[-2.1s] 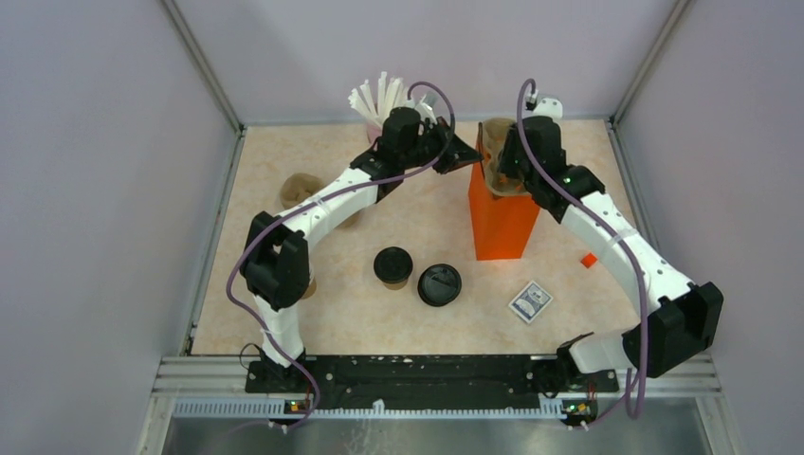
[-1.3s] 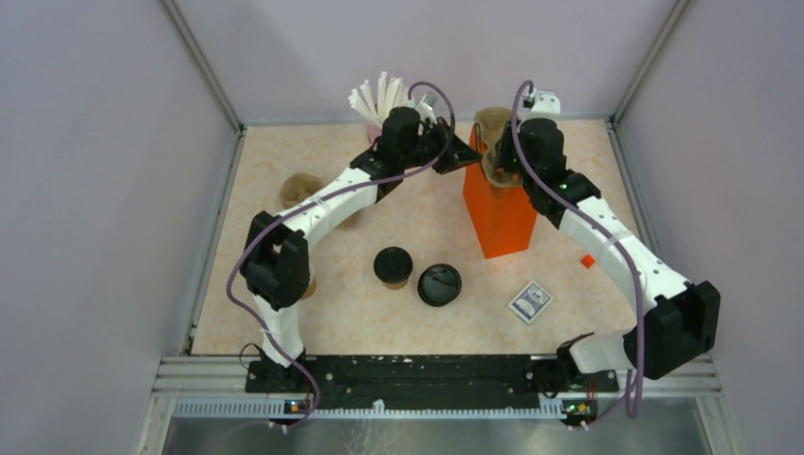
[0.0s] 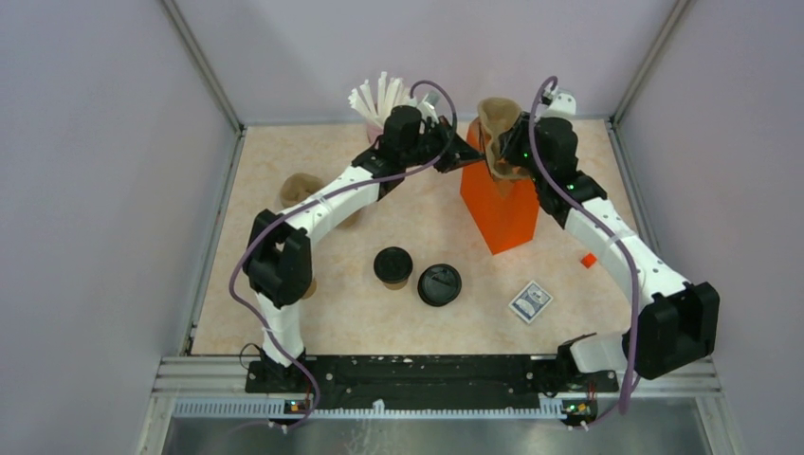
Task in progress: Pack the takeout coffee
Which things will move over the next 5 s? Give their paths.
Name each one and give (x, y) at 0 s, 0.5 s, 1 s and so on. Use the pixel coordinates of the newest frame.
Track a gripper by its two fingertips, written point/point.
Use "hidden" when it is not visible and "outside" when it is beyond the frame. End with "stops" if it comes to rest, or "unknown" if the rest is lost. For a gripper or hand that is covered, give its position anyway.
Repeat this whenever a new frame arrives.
orange paper bag: (500, 189) (502, 190) (502, 190) (503, 190) (505, 192) (505, 192) (505, 192) (506, 191) (510, 194) (513, 196) (518, 200)
brown pulp cup carrier: (504, 140) (506, 149) (507, 153) (508, 154) (511, 149) (515, 142) (515, 147) (514, 151) (513, 158) (515, 163) (520, 175)
robot's left gripper: (483, 156)/(483, 156) (487, 153)/(487, 153) (483, 155)/(488, 152) (465, 126)/(475, 118) (469, 160)/(485, 152) (473, 170)/(489, 162) (474, 170)/(490, 161) (469, 141)/(484, 131) (472, 141)/(485, 133) (472, 140)/(485, 131) (473, 135)/(485, 126)
robot's right gripper: (504, 136)/(513, 138) (508, 150)/(517, 151) (505, 153)/(514, 153) (509, 156)/(518, 156) (512, 146)/(520, 148) (514, 135)/(522, 137) (514, 146)/(523, 147) (515, 153)/(524, 154) (512, 159)/(521, 160) (517, 167)/(526, 169) (519, 175)/(528, 178)

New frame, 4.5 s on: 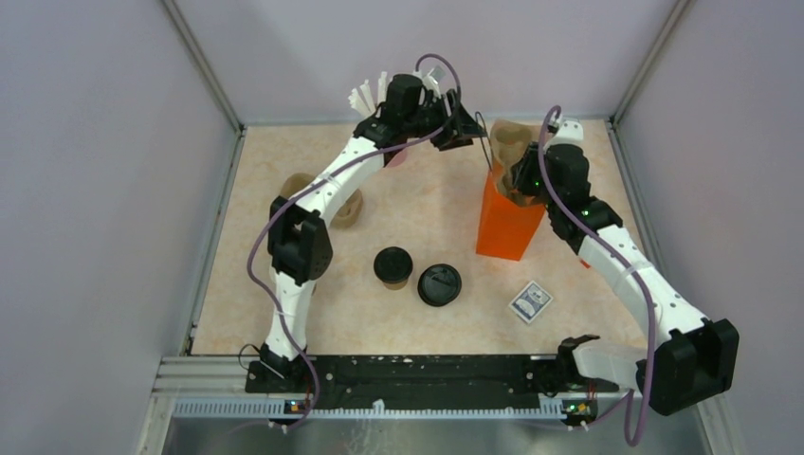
brown pulp cup carrier: (515, 163) (520, 175) (522, 196) (521, 204) stops
robot's left gripper: (472, 140)/(484, 132) (473, 135)/(485, 126) (470, 141)/(483, 133) (452, 146)/(477, 137) (386, 145)/(417, 140) (334, 182)/(366, 167) (369, 233)/(404, 229) (370, 266)/(405, 266) (373, 264)/(405, 267) (384, 258)/(410, 261) (379, 257)/(411, 262)
robot's right gripper: (517, 168)/(526, 169) (519, 176)/(528, 178) (516, 195)/(528, 198) (521, 135)/(540, 141) (527, 138)/(563, 149) (530, 152)/(569, 157) (539, 159)/(581, 155) (539, 156)/(582, 156) (542, 155)/(583, 159) (542, 161)/(585, 164) (539, 168)/(582, 171)

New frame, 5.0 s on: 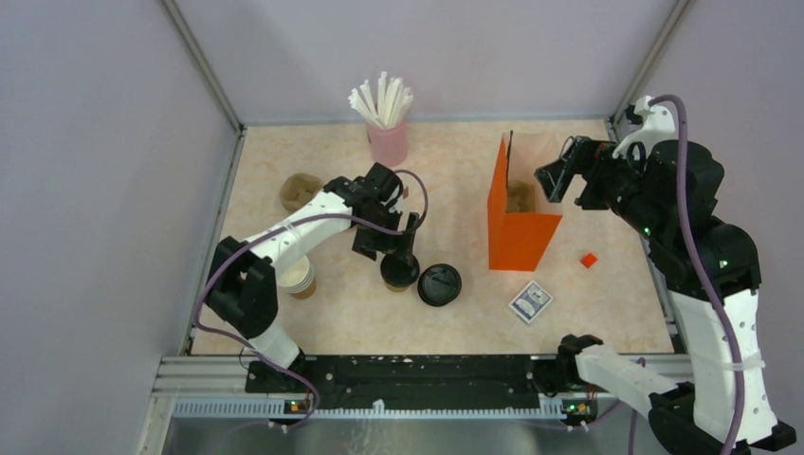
brown coffee cup with black lid: (400, 270) (396, 272) (392, 275) (391, 275) (391, 275) (391, 275) (391, 275) (391, 275) (402, 262) (431, 248) (467, 236)
robot's left gripper: (377, 258)/(410, 262) (388, 194)/(423, 196) (311, 175)/(349, 167) (283, 207)/(319, 189) (259, 203)/(297, 183) (264, 212)/(302, 193) (267, 214)/(304, 195) (278, 213)/(315, 196) (284, 190)/(322, 178) (379, 154)/(411, 151) (456, 129)/(481, 134)
robot's right gripper: (538, 169)/(581, 171) (509, 182)/(548, 181) (422, 235)/(458, 216) (395, 274)/(420, 248) (380, 279)/(402, 254) (379, 284)/(400, 259) (380, 282)/(400, 258) (380, 282)/(399, 259) (371, 258)/(392, 236) (425, 249)/(452, 229) (466, 235)/(497, 220)

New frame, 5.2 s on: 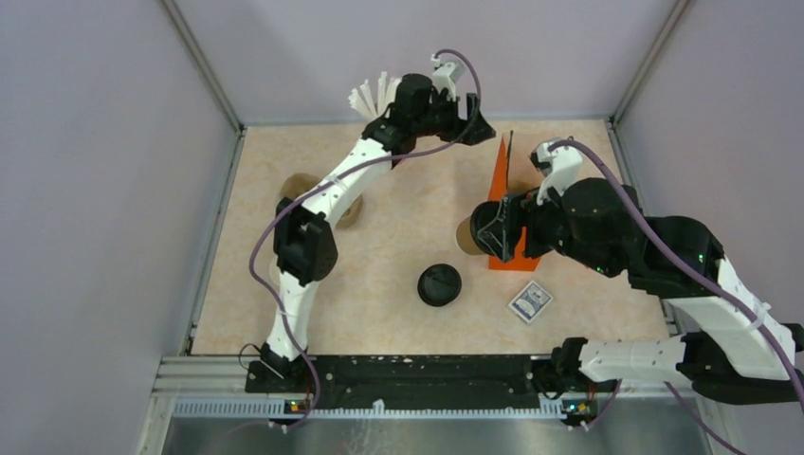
orange paper bag: (524, 204) (524, 204) (524, 204) (519, 195) (519, 195) (517, 196) (498, 176) (479, 197) (469, 214) stops
brown pulp cup carrier: (521, 204) (521, 204) (521, 204) (518, 195) (518, 195) (517, 192) (496, 181) hidden hidden hidden hidden
brown coffee cup with black lid: (484, 230) (521, 165) (561, 147) (564, 156) (564, 158) (564, 159) (559, 153) (544, 147) (536, 151) (536, 163) (521, 159)
robot's left gripper: (469, 127)/(493, 131) (468, 159)/(498, 160) (488, 200)/(521, 203) (488, 183)/(519, 189) (490, 179)/(508, 183) (497, 188)/(503, 190) (470, 165)/(470, 165) (465, 153)/(466, 155) (454, 152)/(467, 170) (407, 145)/(439, 152) (398, 188)/(427, 186)
robot's right gripper: (481, 230)/(513, 218) (522, 163)/(559, 161) (562, 146)/(598, 150) (565, 154)/(599, 159) (565, 155)/(599, 160) (566, 156)/(601, 161) (563, 156)/(598, 159) (534, 145)/(574, 145) (535, 148)/(574, 147) (530, 163)/(568, 162) (516, 160)/(553, 158)

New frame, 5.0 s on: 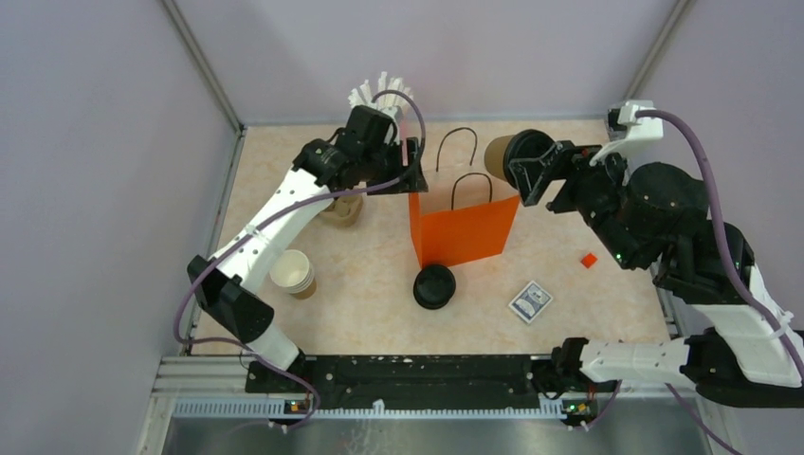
orange paper bag: (464, 216) (467, 214) (461, 203) (454, 199) (446, 197) (439, 198) (437, 198) (442, 196) (443, 196) (445, 194) (447, 189)
brown pulp cup carrier: hidden hidden (460, 202) (454, 200) (446, 202) (439, 208) (437, 210) (442, 205) (444, 202) (445, 198) (446, 189)
brown coffee cup with black lid: (520, 158) (523, 170) (508, 171) (496, 180) (473, 182) (458, 178) (451, 184) (456, 199) (459, 199) (464, 199) (472, 199)
robot's left gripper: (399, 190)/(427, 188) (421, 194)/(424, 194) (421, 170)/(421, 170) (411, 163)/(411, 163) (411, 156)/(411, 156) (399, 160)/(399, 160) (402, 156)/(402, 156) (408, 158)/(408, 158) (408, 163)/(408, 163) (408, 162)/(408, 162) (410, 156)/(410, 156)
robot's right gripper: (517, 160)/(554, 157) (518, 171)/(553, 168) (492, 167)/(530, 157) (491, 193)/(525, 173) (451, 205)/(479, 176) (449, 188)/(477, 158) (443, 204)/(469, 174) (440, 213)/(462, 183) (442, 206)/(465, 177) (447, 204)/(469, 175) (463, 207)/(485, 177)

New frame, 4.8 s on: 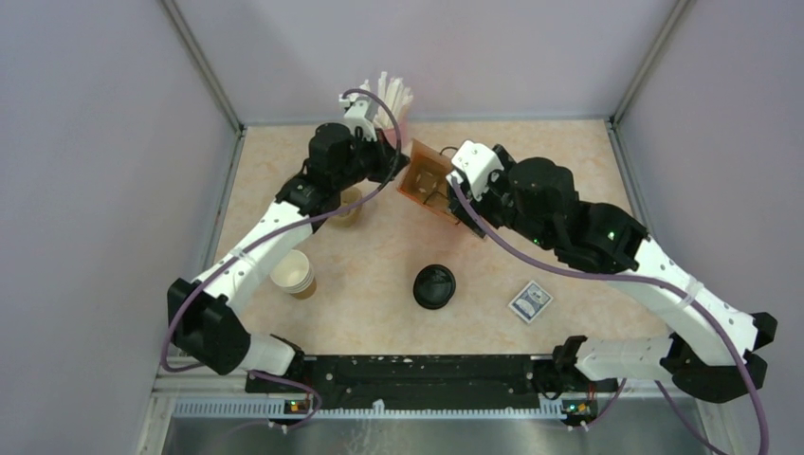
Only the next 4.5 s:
orange paper bag: (447, 191) (446, 185) (447, 187) (449, 182) (451, 183) (451, 185) (454, 198) (457, 203) (460, 205) (464, 208)
brown pulp cup carrier: (446, 194) (445, 180) (446, 181) (449, 180) (451, 182) (451, 186) (454, 205) (457, 210) (460, 207) (463, 207)
brown coffee cup with black lid: (471, 199) (475, 199) (475, 195) (481, 190) (479, 196) (476, 199) (475, 212) (475, 216) hidden hidden
robot's left gripper: (409, 158)/(409, 158) (413, 153)/(413, 153) (414, 156)/(414, 156) (415, 159)/(415, 159) (417, 162)/(417, 162) (423, 165)/(423, 165) (423, 168)/(423, 168) (421, 176)/(421, 176) (424, 180)/(424, 180) (419, 186)/(419, 186)
robot's right gripper: (461, 202)/(484, 172) (466, 207)/(488, 178) (465, 201)/(488, 172) (476, 198)/(500, 169) (466, 211)/(487, 181) (462, 200)/(481, 170) (467, 210)/(480, 179) (465, 218)/(477, 187) (467, 219)/(477, 188) (472, 231)/(479, 201)

